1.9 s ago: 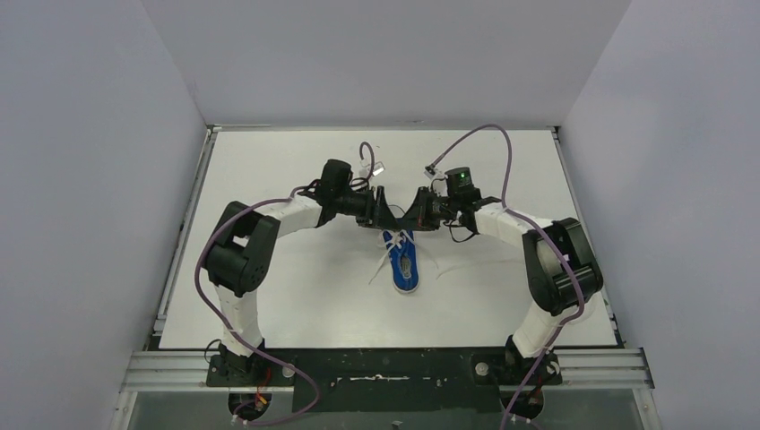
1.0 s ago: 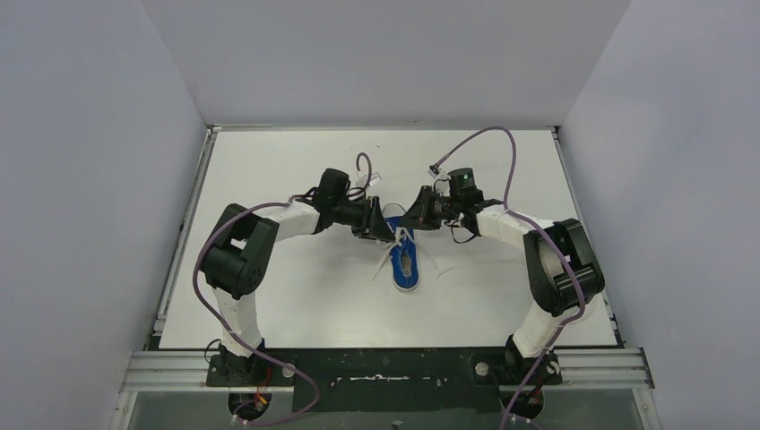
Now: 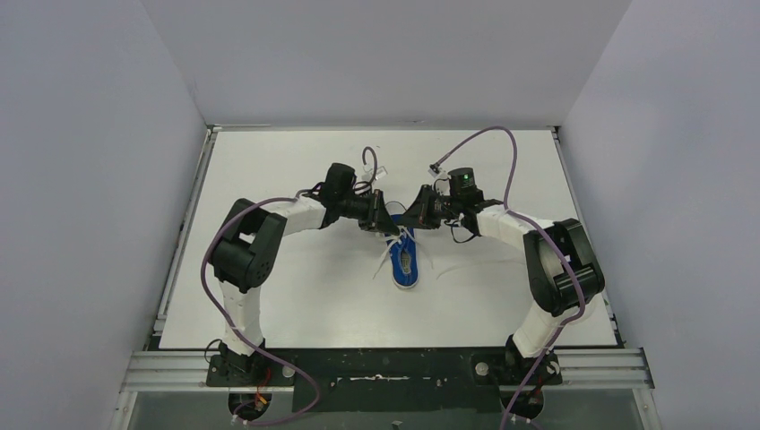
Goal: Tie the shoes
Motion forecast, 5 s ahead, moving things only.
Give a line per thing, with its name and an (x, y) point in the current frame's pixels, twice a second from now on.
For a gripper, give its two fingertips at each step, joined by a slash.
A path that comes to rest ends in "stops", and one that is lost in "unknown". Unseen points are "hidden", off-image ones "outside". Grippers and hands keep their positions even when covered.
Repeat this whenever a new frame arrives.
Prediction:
robot's left gripper: (399, 232)/(399, 232) (393, 229)/(394, 229) (388, 233)/(389, 233) stops

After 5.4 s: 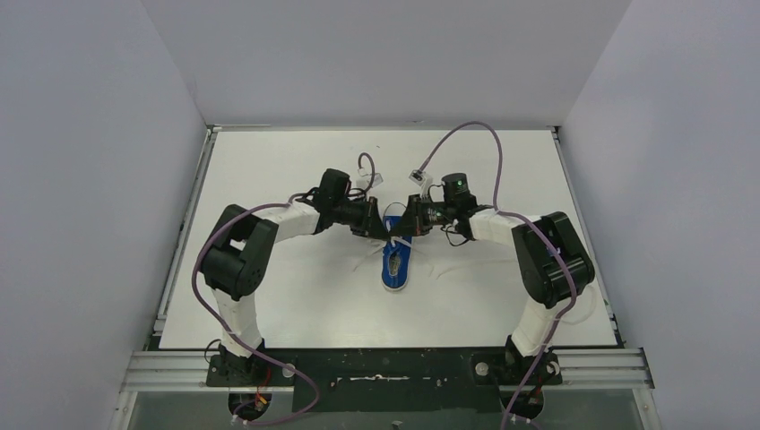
robot's right gripper: (390, 233)/(391, 232) (386, 244)/(386, 243) (400, 217)/(408, 217) (390, 221)/(397, 222) (395, 236)/(401, 233) (394, 231)/(397, 228) (393, 226)/(394, 222) (388, 232)/(389, 230) (388, 230)/(389, 227) (387, 232)/(388, 229) (385, 234)/(385, 233)

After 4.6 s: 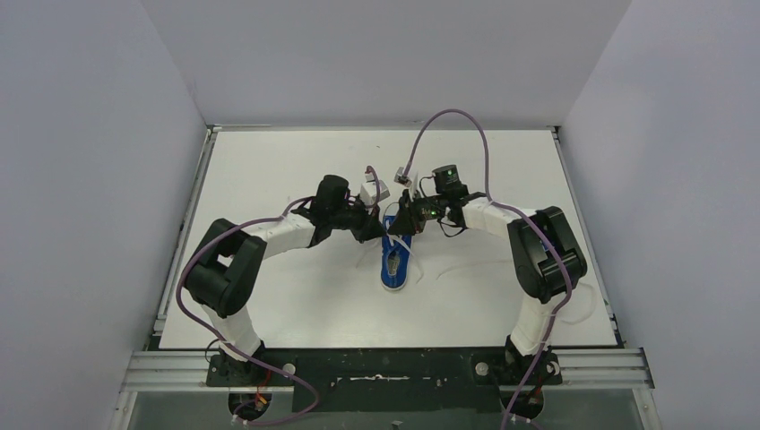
robot's left gripper: (387, 232)/(387, 233) (385, 233)/(386, 234) (383, 236)/(385, 239) (382, 236)/(389, 243) (371, 227)/(378, 228) (380, 240)/(381, 240) (383, 250)/(383, 250) stops
robot's right gripper: (387, 232)/(388, 229) (385, 234)/(385, 233) (392, 215)/(393, 214) (398, 228)/(405, 222) (393, 229)/(403, 224) (385, 235)/(394, 229) (391, 230)/(392, 223) (386, 243)/(384, 235) (386, 241)/(386, 233) (388, 239)/(387, 231) (389, 239)/(389, 237)

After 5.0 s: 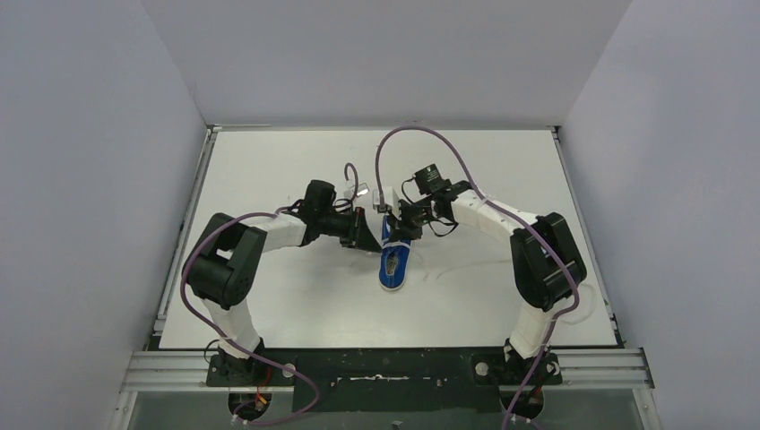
robot's left gripper: (381, 249)/(382, 249) (377, 237)/(384, 238) (384, 235)/(395, 243) (388, 241)/(391, 243) (388, 237)/(388, 237) (391, 232)/(391, 232) (390, 232)/(390, 232) (389, 228)/(389, 227) stops
robot's right gripper: (390, 239)/(389, 237) (391, 232)/(392, 230) (392, 232)/(392, 230) (392, 232)/(393, 230) (393, 237)/(393, 235) (389, 243)/(390, 240) (388, 244)/(395, 238) (399, 222)/(404, 220) (388, 220)/(391, 219) (388, 226)/(390, 225) (388, 228)/(390, 226)

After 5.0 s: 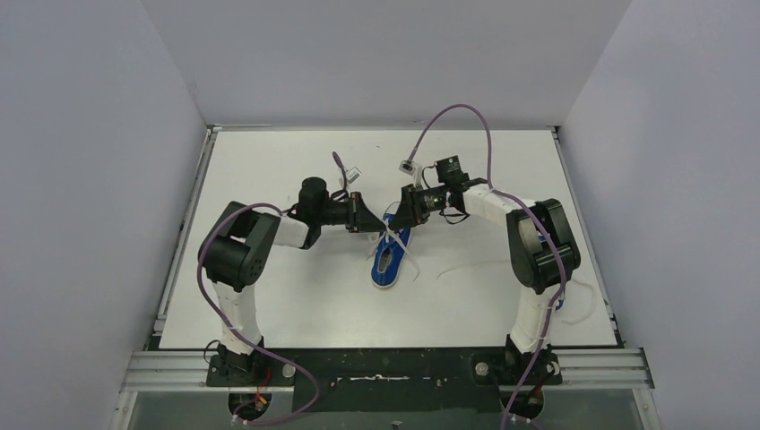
blue sneaker with white laces: (391, 245) (391, 245) (391, 244) (394, 240) (397, 244) (407, 249) stops
robot's left gripper: (387, 227)/(387, 227) (387, 228)/(387, 228) (387, 228)/(388, 228) (383, 233)/(387, 233) (383, 237)/(384, 237) (395, 248)/(395, 248) (399, 249)/(400, 249) (397, 250)/(397, 250) (384, 246)/(393, 246) (395, 222)/(407, 230) (403, 233)/(410, 237)
robot's right gripper: (388, 228)/(390, 227) (385, 232)/(386, 231) (385, 233)/(387, 231) (394, 227)/(395, 226) (395, 228)/(396, 228) (408, 236)/(410, 235) (412, 232)/(415, 232) (413, 232)/(417, 231) (419, 230)/(428, 228) (412, 244)/(421, 241) (414, 256)/(419, 255)

